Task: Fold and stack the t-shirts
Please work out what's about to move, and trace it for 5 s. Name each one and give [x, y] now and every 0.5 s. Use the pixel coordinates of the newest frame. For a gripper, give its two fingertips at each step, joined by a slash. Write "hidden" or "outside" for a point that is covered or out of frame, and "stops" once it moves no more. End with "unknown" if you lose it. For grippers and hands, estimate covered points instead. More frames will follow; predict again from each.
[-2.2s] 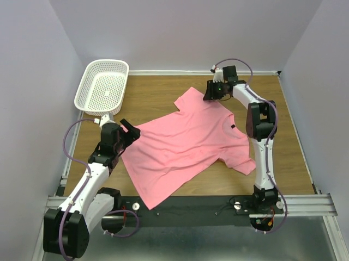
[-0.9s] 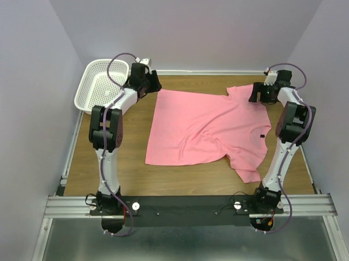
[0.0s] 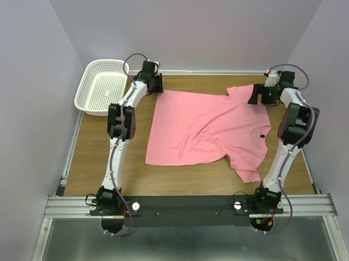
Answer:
pink t-shirt: [210, 130] [210, 130] [210, 130] [208, 132] [212, 115] [207, 100] [199, 129] [207, 145] [201, 140] [196, 136] [196, 137]
robot's left gripper: [158, 92]/[162, 92] [162, 95]/[162, 95] [162, 95]/[162, 95] [161, 97]/[161, 97] [150, 86]/[150, 86] [85, 48]/[85, 48] [65, 60]/[65, 60] [131, 79]/[131, 79] [155, 91]/[155, 91] [153, 80]/[153, 80] [151, 84]/[151, 84]
robot's right gripper: [248, 103]/[261, 102] [248, 86]/[260, 89] [248, 86]/[253, 88] [248, 90]/[248, 90] [245, 95]/[245, 95] outside outside [268, 76]/[268, 76] [243, 97]/[243, 97] [248, 82]/[248, 82] [247, 90]/[247, 90]

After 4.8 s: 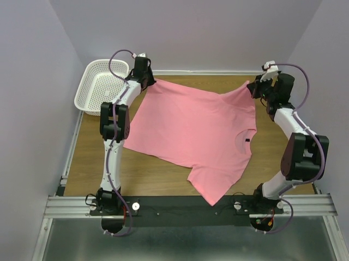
pink t-shirt: [196, 136] [195, 139] [194, 140] [194, 141] [194, 141] [193, 142] stops
robot's left gripper: [152, 82]/[152, 82] [149, 92]/[149, 92] [146, 88]/[146, 88] [144, 93]/[144, 93] [143, 91]/[143, 91] [142, 95]/[142, 95] [132, 88]/[139, 86] [113, 70]/[123, 68] [115, 92]/[125, 91] [113, 107]/[125, 108] [114, 108]/[125, 109]
robot's right gripper: [248, 85]/[248, 85] [246, 98]/[246, 98] [246, 105]/[246, 105] [246, 109]/[246, 109] [245, 112]/[245, 112] [246, 113]/[246, 113] [244, 115]/[244, 115] [241, 122]/[241, 122] [235, 139]/[247, 126] [227, 135]/[235, 130] [224, 133]/[230, 131]

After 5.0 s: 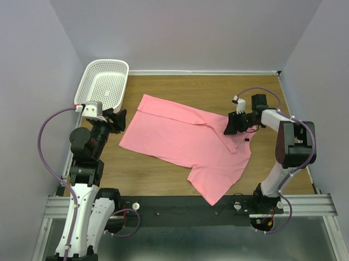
robot's right gripper: [224, 133]/[230, 131] [225, 132]/[226, 132] [215, 139]/[216, 138] [212, 142]/[217, 135] [207, 133]/[213, 130] [194, 141]/[194, 140] [205, 134]/[209, 131] [203, 141]/[205, 139] [238, 113]/[246, 111] [250, 130]/[258, 132] [251, 125]/[254, 127]

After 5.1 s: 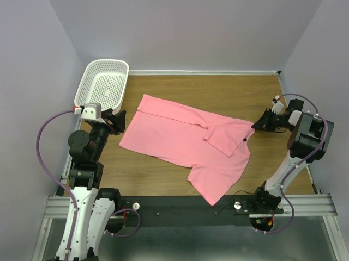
pink t-shirt: [192, 144] [202, 140] [219, 131] [222, 129] [222, 129] [222, 131] [218, 132] [213, 132] stops
robot's left gripper: [113, 108]/[125, 110] [113, 108]/[125, 110] [116, 109]/[127, 110] [148, 132]/[155, 132] [156, 143]/[164, 141] [160, 145]/[160, 145] [149, 146]/[149, 146] [146, 143]/[154, 140] [145, 161]/[153, 156] [147, 154]/[154, 150] [144, 118]/[155, 120]
robot's right gripper: [252, 127]/[253, 127] [261, 123]/[261, 123] [269, 103]/[275, 104] [256, 99]/[272, 94] [232, 130]/[243, 120] [233, 132]/[243, 122] [234, 131]/[245, 121] [246, 165]/[249, 149] [254, 167]/[256, 152] [259, 168]/[261, 153] [257, 176]/[257, 165]

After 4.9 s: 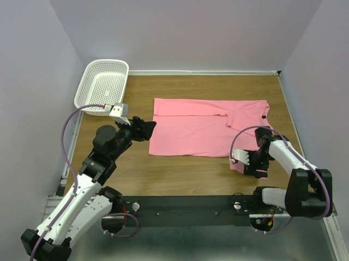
robot's left gripper: [144, 120]/[156, 122] [137, 116]/[150, 119] [136, 115]/[149, 119] [134, 115]/[147, 119] [134, 115]/[146, 118] [135, 116]/[147, 119] stops
robot's right gripper: [258, 177]/[257, 165] [255, 157]/[255, 157] [234, 125]/[246, 113] [238, 129]/[245, 123] [234, 130]/[239, 125] [236, 129]/[237, 127] [237, 125]/[237, 125] [235, 130]/[237, 128] stops

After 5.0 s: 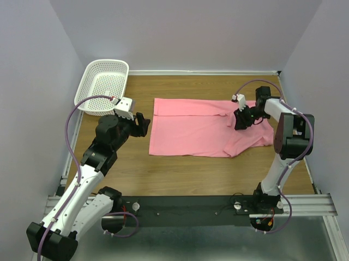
robot's left gripper: [137, 116]/[150, 120] [137, 116]/[150, 120] [143, 126]/[155, 126] [151, 155]/[158, 149] [154, 151]/[154, 151] [153, 140]/[153, 140] [152, 136]/[152, 136] [154, 137]/[154, 137] [157, 134]/[157, 134] [157, 137]/[157, 137] [157, 131]/[157, 131]
robot's right gripper: [235, 129]/[237, 126] [236, 128]/[236, 128] [239, 123]/[239, 123] [237, 128]/[237, 128] [238, 126]/[238, 126] [248, 119]/[248, 119] [262, 116]/[262, 116] [253, 128]/[253, 128] [246, 155]/[246, 155] [246, 165]/[246, 165] [249, 145]/[249, 145]

